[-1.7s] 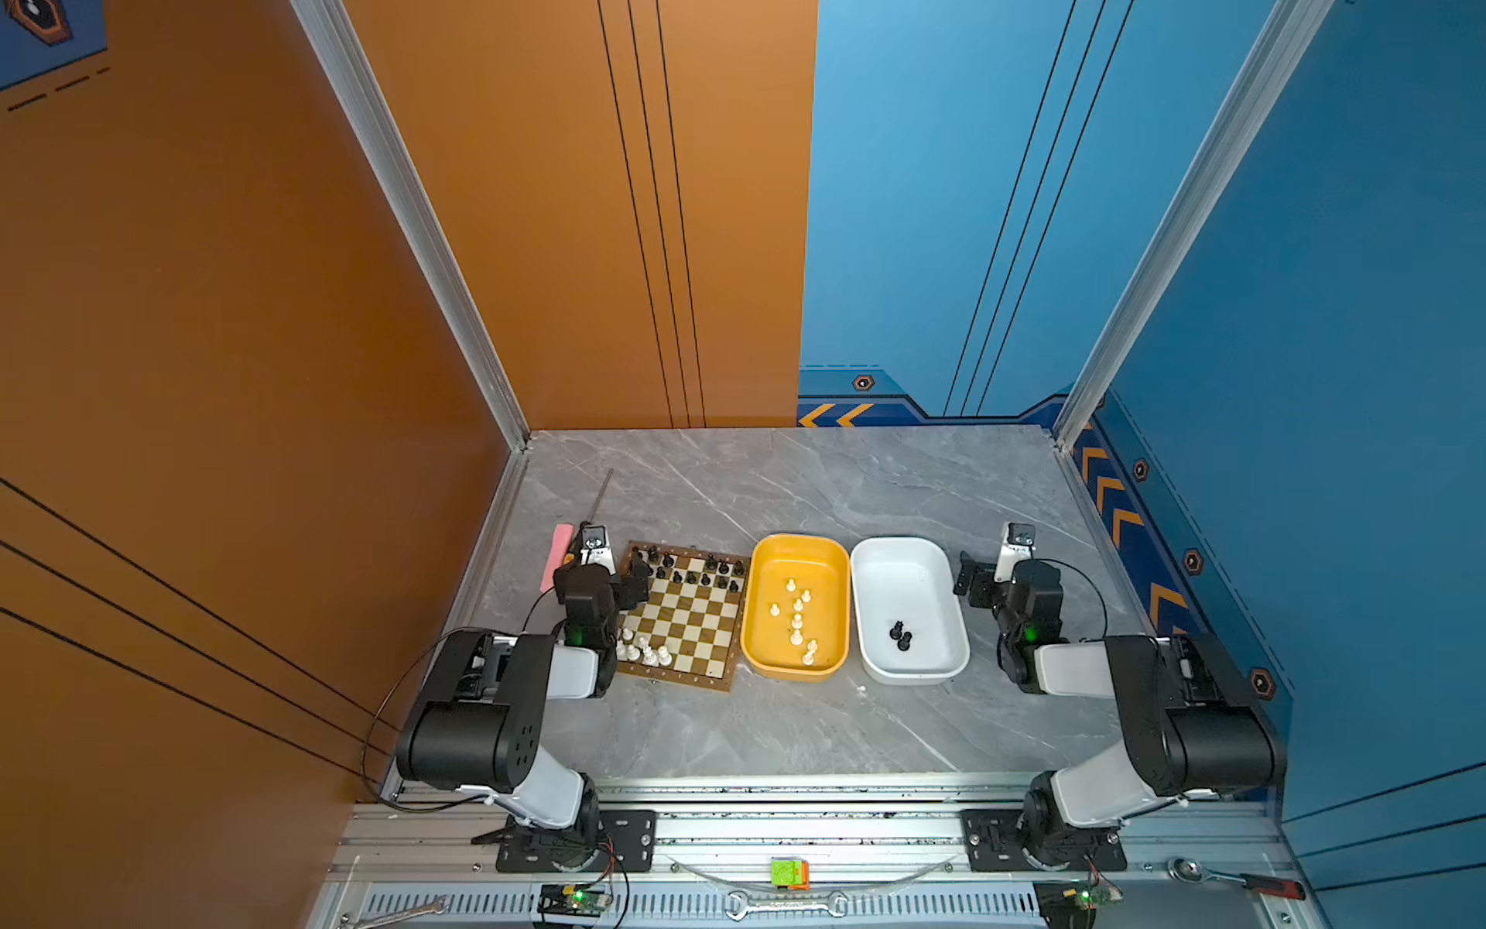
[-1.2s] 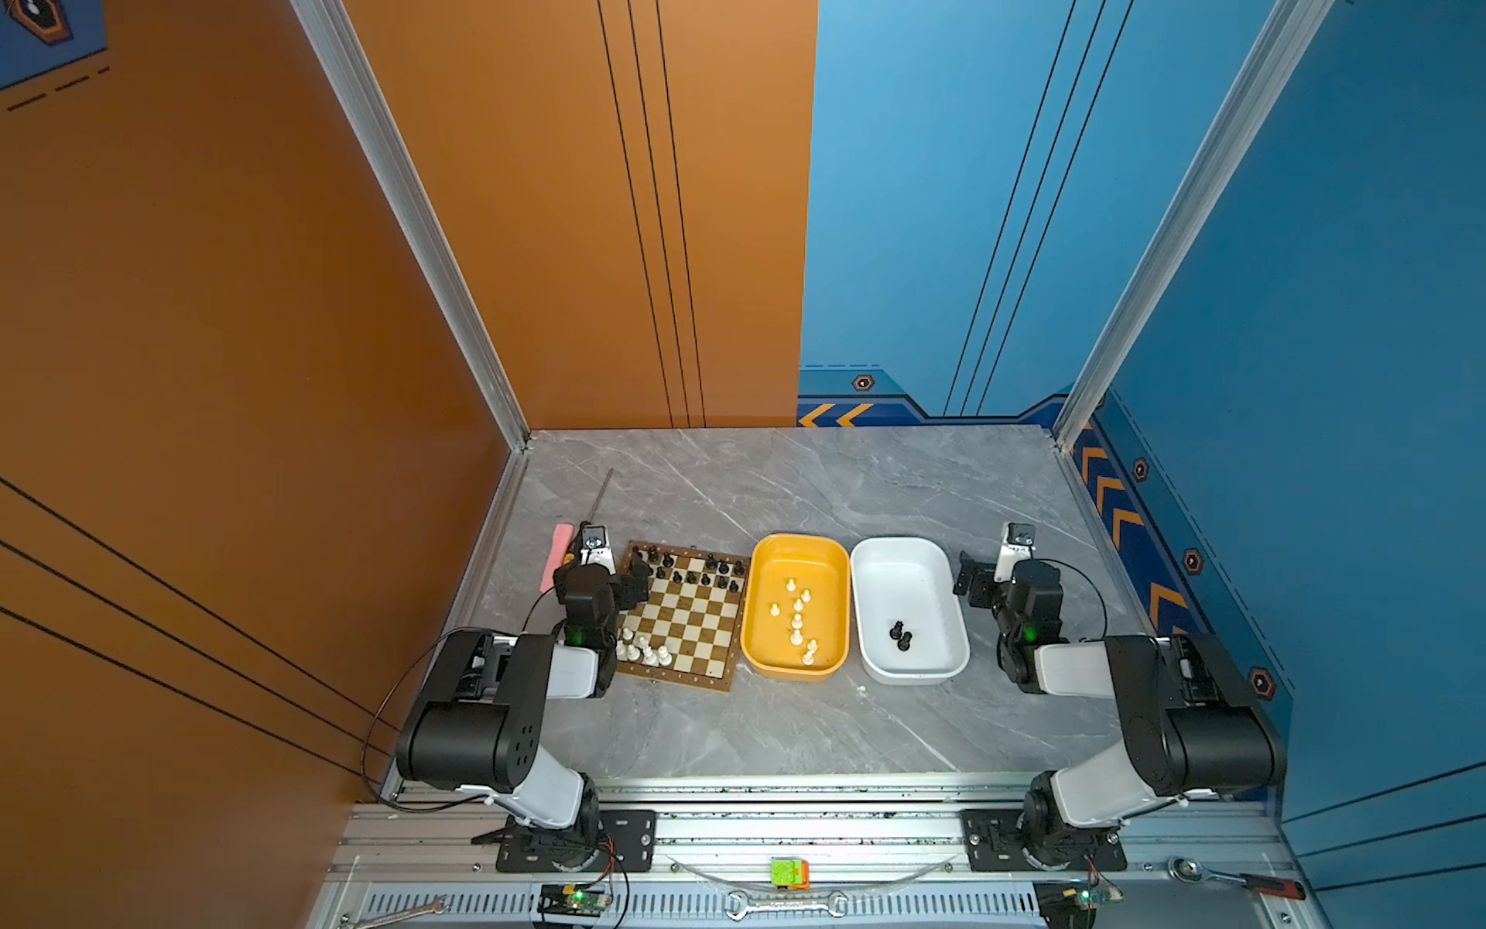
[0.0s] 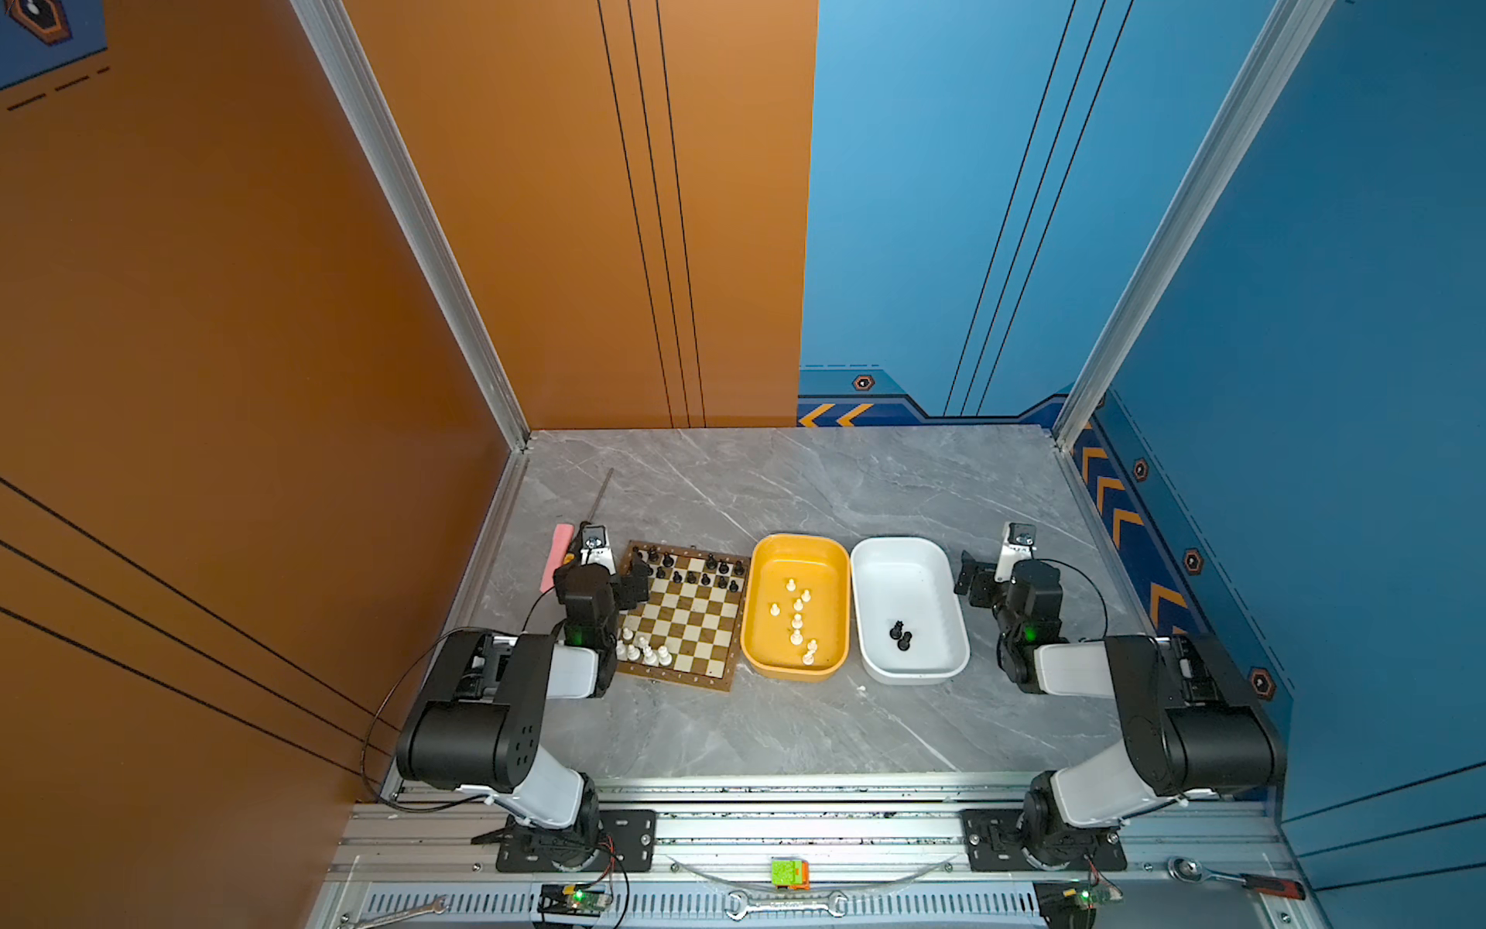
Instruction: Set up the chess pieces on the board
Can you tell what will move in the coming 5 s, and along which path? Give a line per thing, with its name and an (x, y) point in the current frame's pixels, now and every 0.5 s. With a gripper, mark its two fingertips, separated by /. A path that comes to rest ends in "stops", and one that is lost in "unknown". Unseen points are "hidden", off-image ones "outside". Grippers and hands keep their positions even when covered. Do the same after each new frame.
robot's left gripper: (579, 562)/(633, 557) (564, 524)/(621, 518) (577, 543)/(641, 537) (613, 594)/(674, 591) (635, 580)/(699, 580) (732, 539)/(774, 549) (776, 560)/(799, 565) (782, 577)/(802, 582) stops
robot's right gripper: (965, 554)/(1022, 561) (1008, 502)/(1071, 525) (981, 536)/(1045, 550) (930, 554)/(998, 557) (927, 574)/(995, 574) (933, 557)/(1001, 564) (932, 549)/(999, 558) (938, 550)/(1004, 562) stops

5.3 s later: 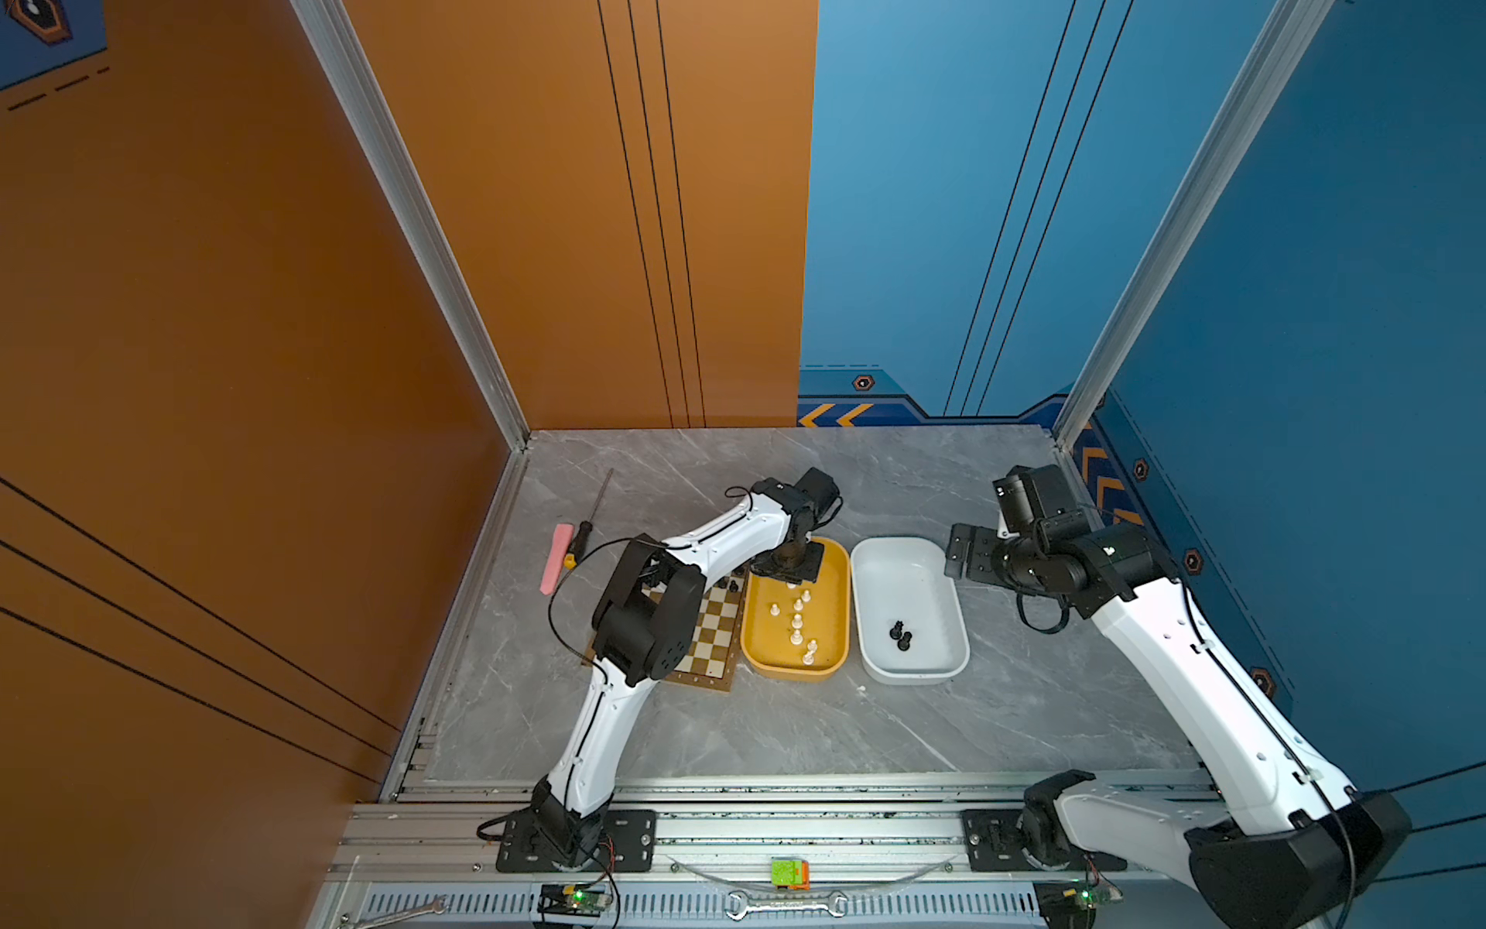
white chess pawn: (789, 585) hidden hidden hidden hidden hidden hidden hidden hidden hidden (657, 641)
robot's left gripper: (789, 578)/(794, 579) (791, 582)/(795, 583) (791, 585)/(794, 585) (768, 558)/(771, 559) (702, 625)/(705, 625) (668, 629)/(671, 629) (662, 630)/(665, 630) (658, 635)/(661, 635) (656, 640)/(660, 640) (653, 640)/(665, 639) (653, 634)/(670, 633)
robot's right gripper: (949, 553)/(1016, 567) (953, 552)/(1020, 567) (954, 551)/(1022, 567) (933, 559)/(1001, 570) (907, 561)/(973, 566) (900, 562)/(967, 565) stops

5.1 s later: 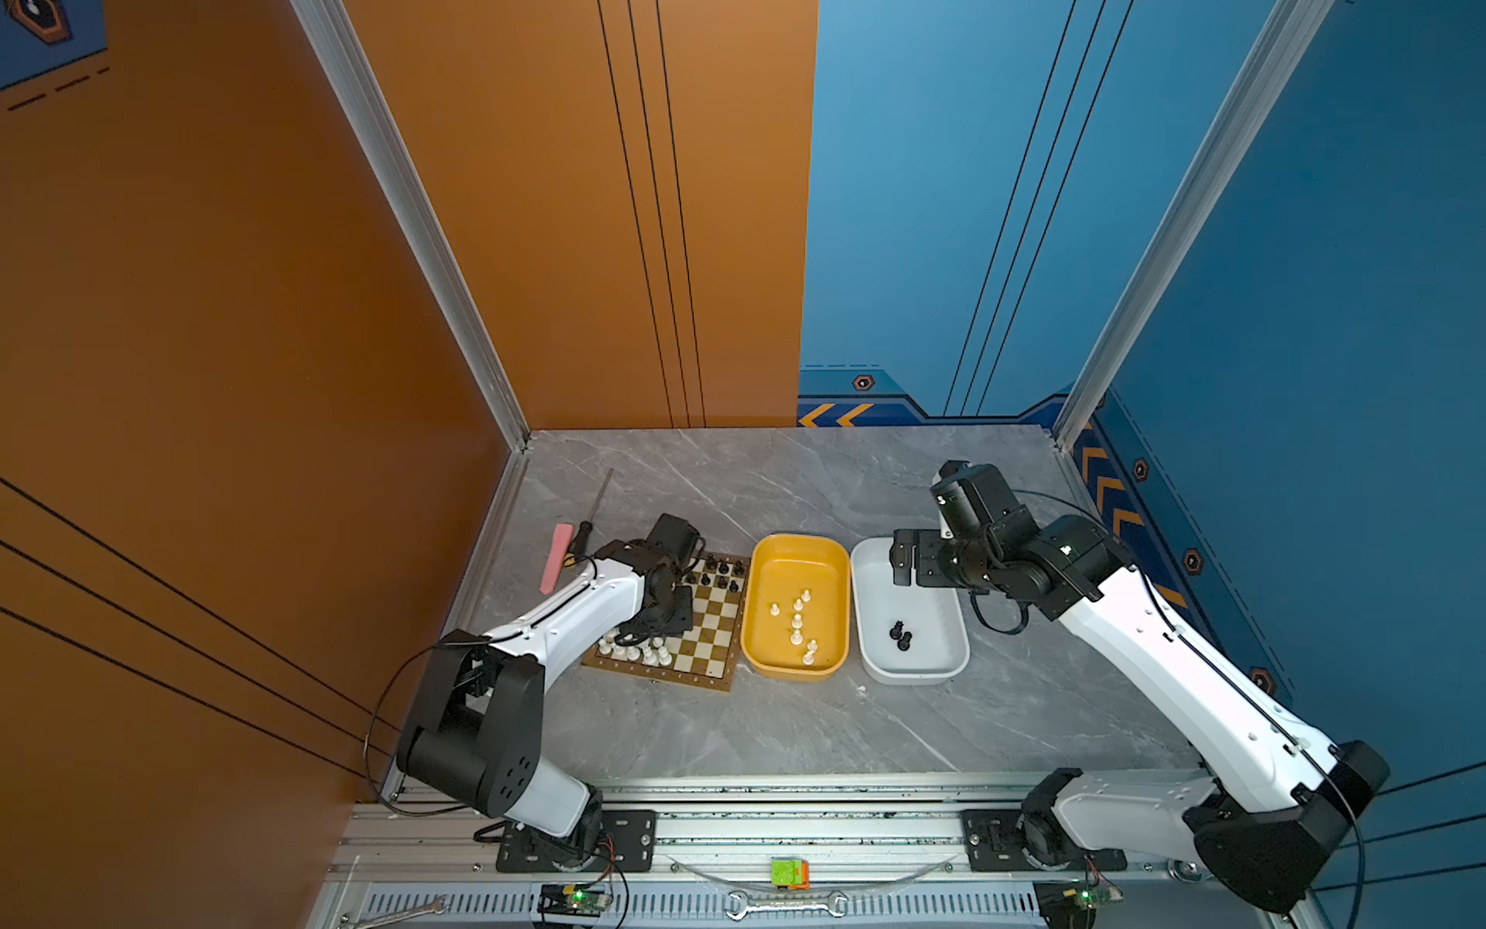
robot's left gripper: (655, 628)/(672, 626) (725, 578)/(743, 579) (768, 593)/(784, 596) (768, 606)/(782, 608) (771, 607)/(782, 609) (773, 609)/(778, 610) (773, 605)/(776, 605) (735, 595)/(738, 595) (680, 635)/(684, 635) (672, 644)/(675, 644) (669, 643)/(678, 643)
robot's right gripper: (892, 556)/(959, 558) (897, 554)/(964, 558) (921, 565)/(991, 573) (933, 563)/(1002, 574) (942, 560)/(1012, 573) (946, 562)/(1015, 573) (945, 565)/(1015, 577) (926, 568)/(994, 577) (908, 574)/(974, 577) stops

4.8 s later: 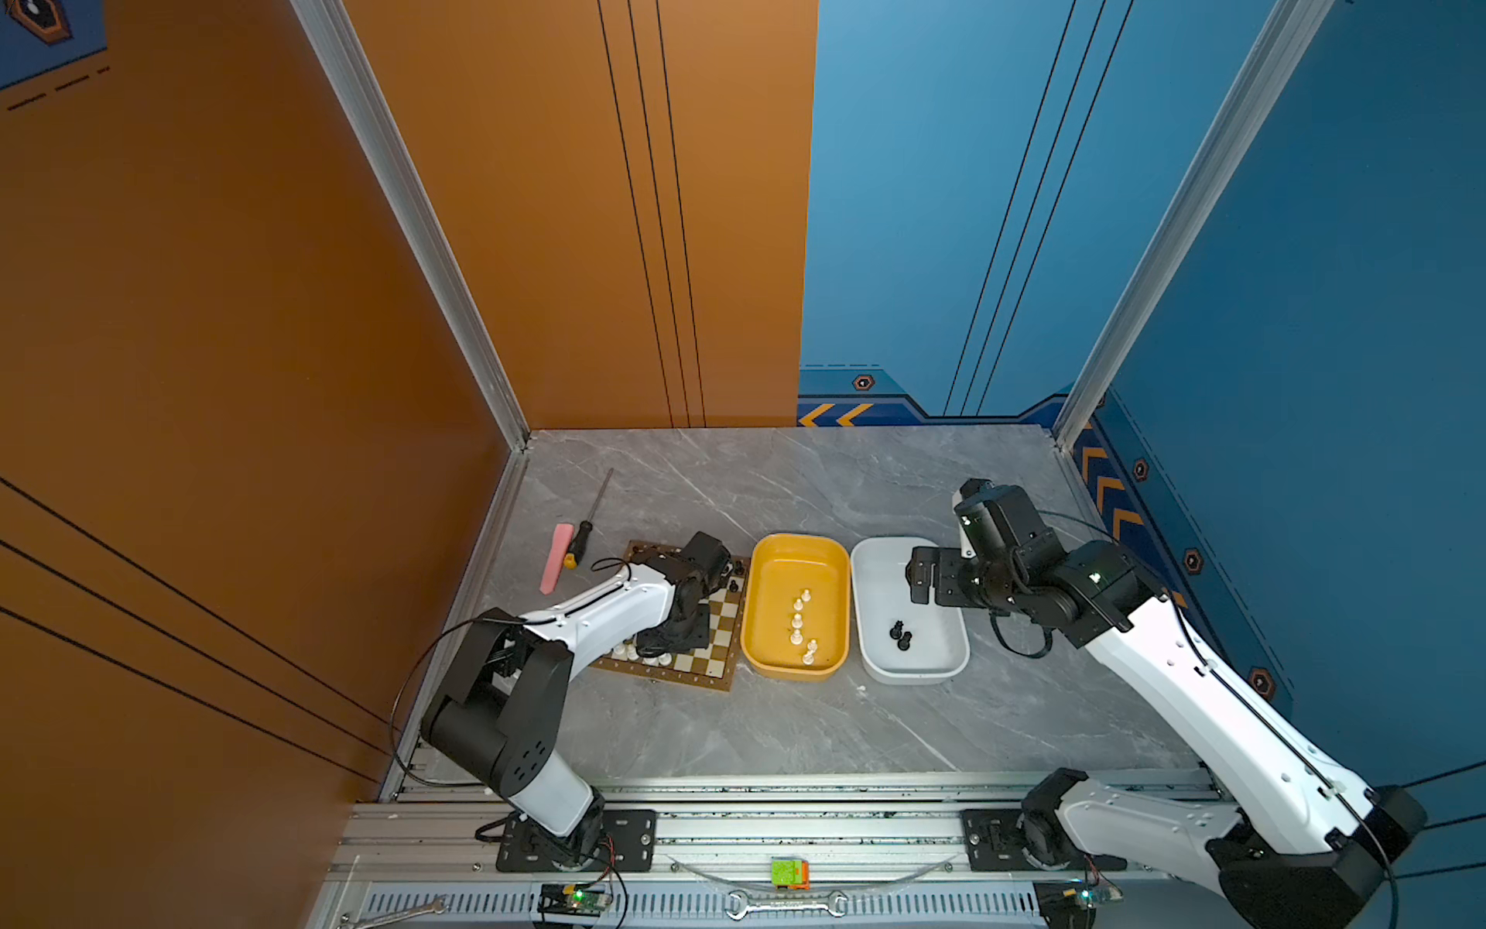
robot's left gripper: (671, 644)/(674, 644) (670, 642)/(683, 643) (680, 614)/(696, 614) (685, 610)/(698, 610) (679, 624)/(690, 625) (679, 628)/(688, 629) (678, 633)/(687, 633) (678, 634)/(687, 633) (681, 636)/(691, 636) (681, 630)/(698, 630) (728, 578)/(749, 579)

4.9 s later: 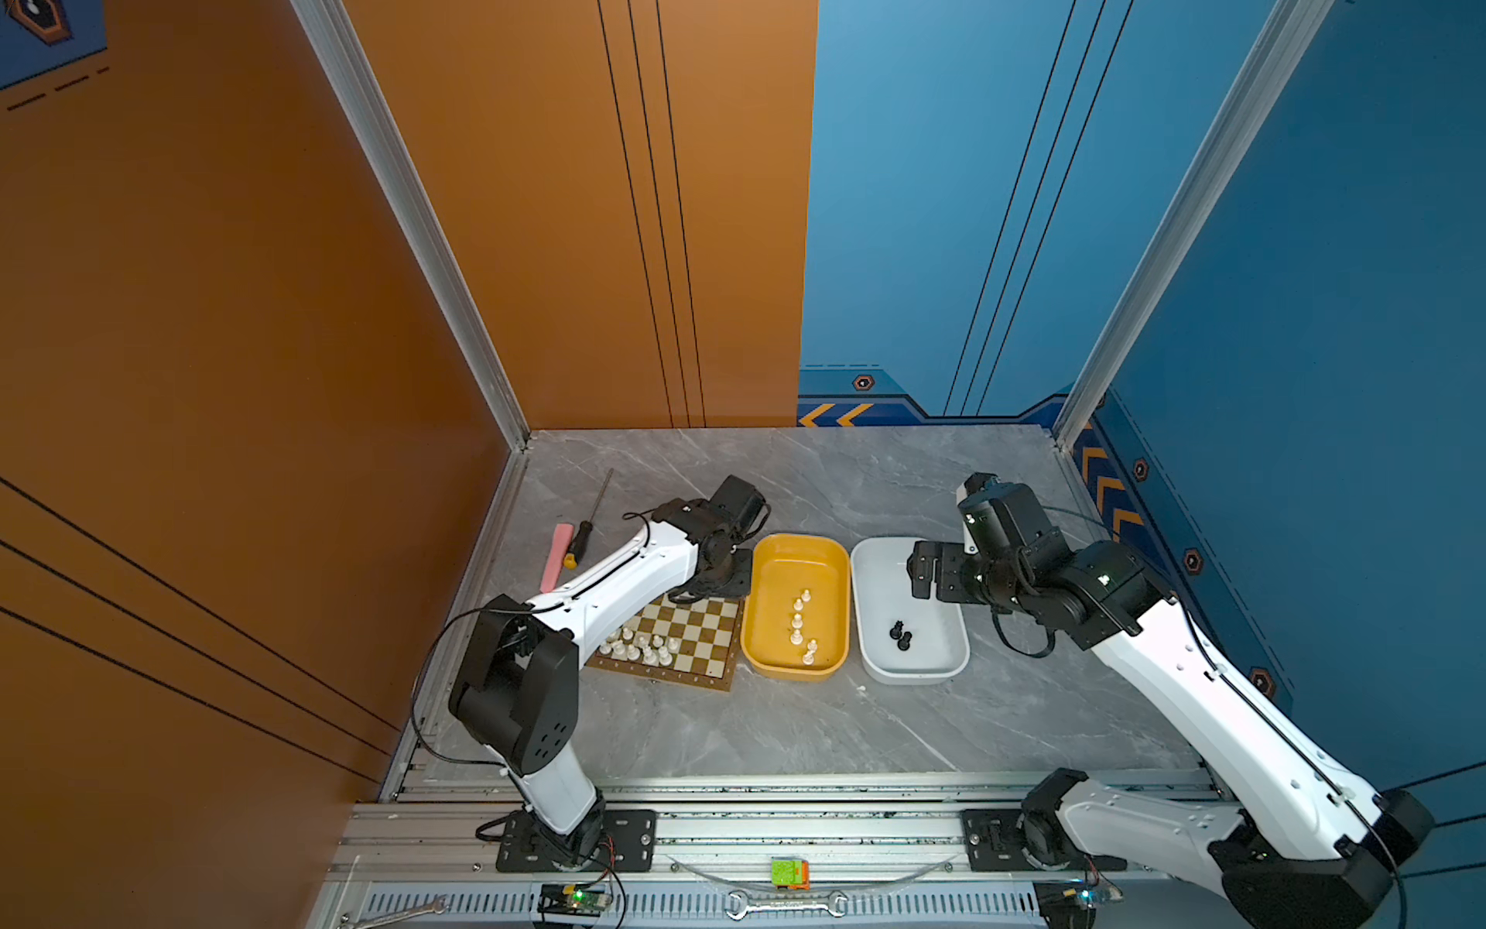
robot's left gripper: (715, 586)/(735, 587) (793, 563)/(812, 568) (803, 578)/(818, 583) (804, 586)/(817, 591) (803, 592)/(813, 595) (805, 593)/(808, 594) (786, 566)/(789, 567) (710, 617)/(713, 617) (692, 638)/(695, 639) stops
robot's right gripper: (909, 566)/(976, 570) (904, 562)/(971, 567) (913, 562)/(979, 569) (919, 557)/(986, 568) (923, 556)/(990, 567) (927, 554)/(994, 566) (917, 559)/(984, 568) (895, 570)/(961, 574) (840, 614)/(898, 604) (806, 643)/(861, 624) (807, 646)/(864, 629)

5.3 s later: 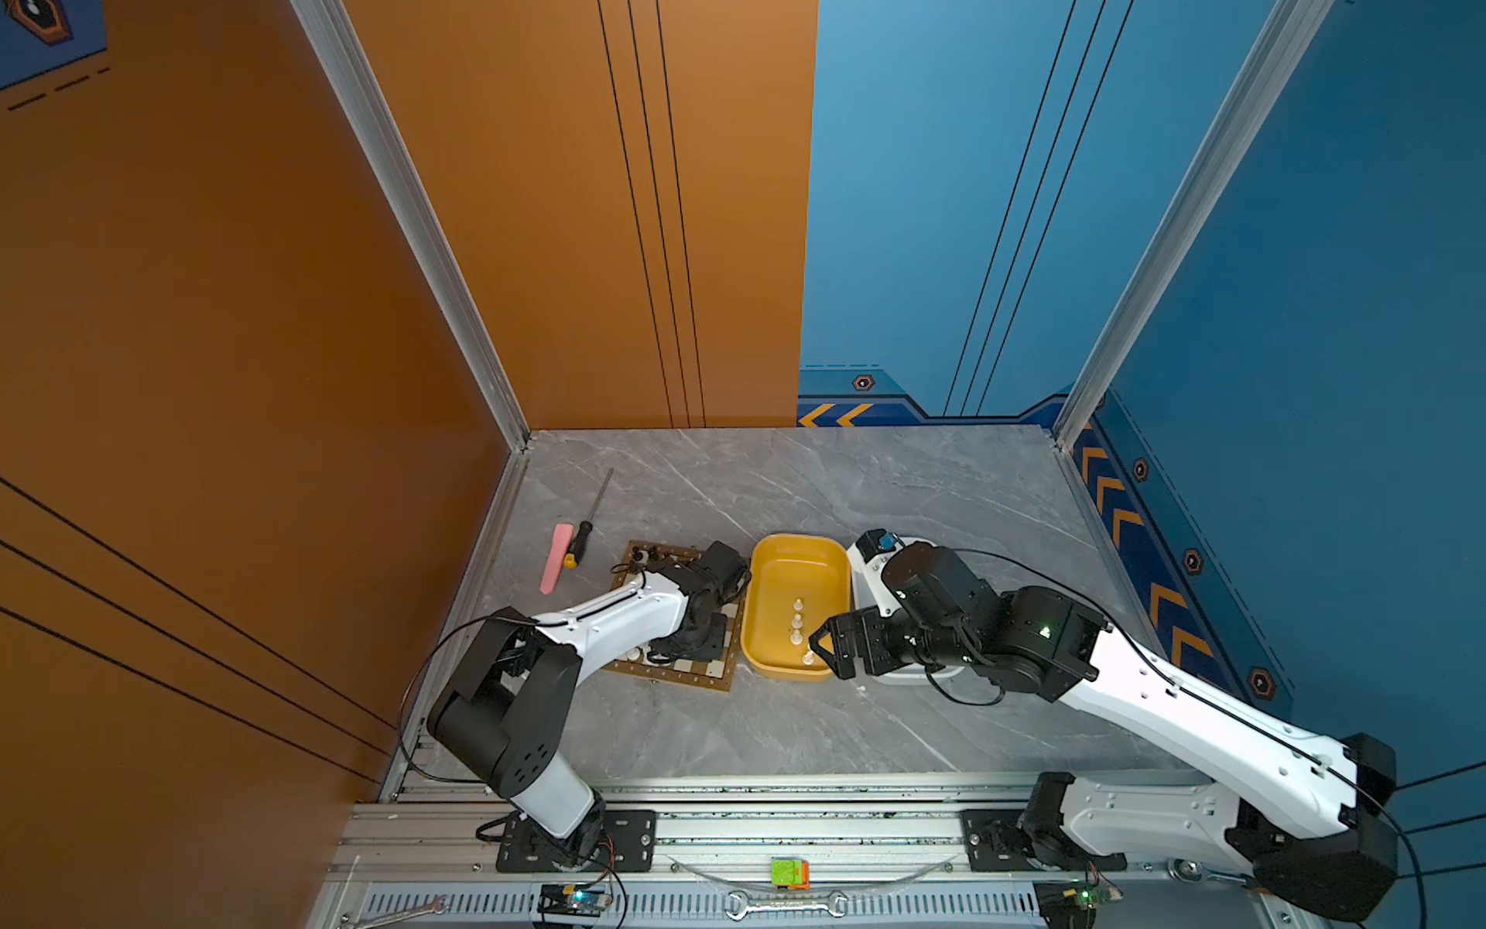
robot's left gripper: (681, 648)/(700, 651) (703, 613)/(724, 614) (797, 586)/(814, 590) (796, 597)/(811, 601) (793, 595)/(806, 599) (793, 601)/(801, 603) (798, 598)/(801, 598) (751, 585)/(754, 585) (704, 645)/(707, 646) stops
robot's right gripper: (812, 643)/(869, 627) (814, 640)/(871, 624) (841, 619)/(899, 609) (868, 599)/(927, 598) (875, 594)/(932, 596) (876, 596)/(933, 597) (876, 598)/(933, 599) (859, 601)/(915, 602) (831, 619)/(886, 611) stops

